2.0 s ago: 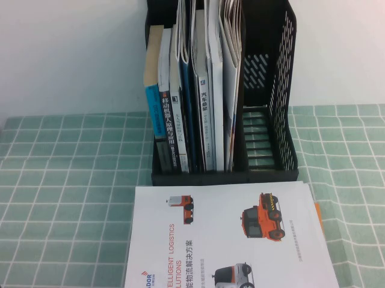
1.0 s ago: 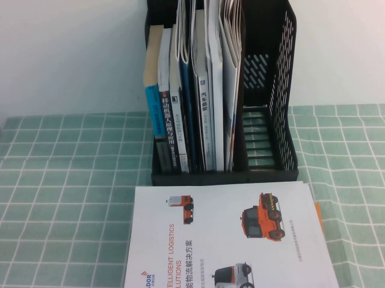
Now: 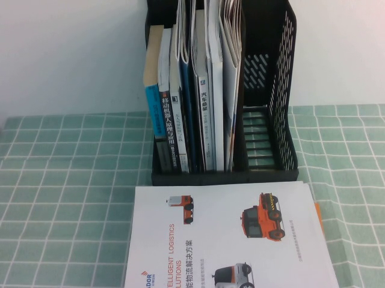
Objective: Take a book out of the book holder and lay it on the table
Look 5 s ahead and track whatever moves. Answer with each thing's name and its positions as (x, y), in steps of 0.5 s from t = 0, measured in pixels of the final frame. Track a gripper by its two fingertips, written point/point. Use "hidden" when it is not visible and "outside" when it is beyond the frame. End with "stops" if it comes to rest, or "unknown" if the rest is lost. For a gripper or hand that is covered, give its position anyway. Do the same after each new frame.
robot's left gripper: outside (71, 124)/(71, 124) (209, 116)/(209, 116) (236, 76)/(237, 76) (223, 77)/(223, 77) (251, 88)/(251, 88) (232, 99)/(233, 99) (240, 102)/(240, 102) (225, 101)/(225, 101) (222, 102)/(222, 102) (248, 95)/(248, 95)
robot's right gripper: outside outside outside (372, 159)/(372, 159) (305, 137)/(314, 130) (295, 141)/(309, 129) (288, 144)/(305, 129) (268, 137)/(286, 122) (270, 134)/(288, 119) (241, 122)/(258, 108) (248, 116)/(265, 105)

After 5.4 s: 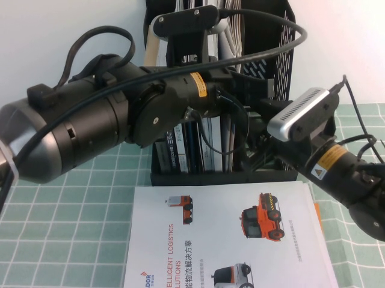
white booklet with desert cover: (235, 81) (244, 82) (247, 82) (262, 70) (289, 41) (347, 14) (279, 136) (235, 185) (228, 204) (228, 218) (229, 231)
robot's left gripper: (245, 88)/(245, 88) (245, 88)/(245, 87) (244, 88)/(245, 88) (230, 42)/(230, 42) (153, 81)/(153, 81) (80, 114)/(80, 114) (57, 211)/(57, 211) (66, 211)/(66, 211) (65, 211)/(65, 211) (66, 213)/(66, 213) (66, 215)/(66, 215)
robot's right gripper: (232, 112)/(249, 100) (237, 117)/(252, 108) (244, 109)/(245, 108) (265, 84)/(266, 84) (304, 12)/(304, 12) outside (297, 117)/(297, 116) (239, 171)/(239, 170) (211, 210)/(211, 209) (200, 243)/(199, 242) (204, 255)/(201, 235)

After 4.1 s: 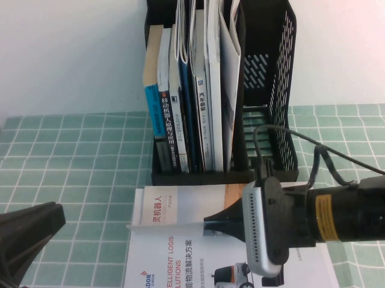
white booklet with desert cover: (227, 208) (229, 221) (230, 234) (230, 244) (230, 248) stops
robot's left gripper: (65, 211)/(66, 211) (66, 214)/(66, 214) (67, 216)/(67, 216) (66, 221)/(66, 221) (63, 199)/(63, 200) (43, 176)/(43, 176) (62, 182)/(62, 182) (108, 207)/(108, 207) (111, 209)/(111, 209) (77, 228)/(77, 229) outside
robot's right gripper: (207, 221)/(207, 220) (200, 244)/(200, 243) (207, 263)/(203, 230) outside/(199, 279) (256, 82)/(256, 81) outside outside outside outside stops

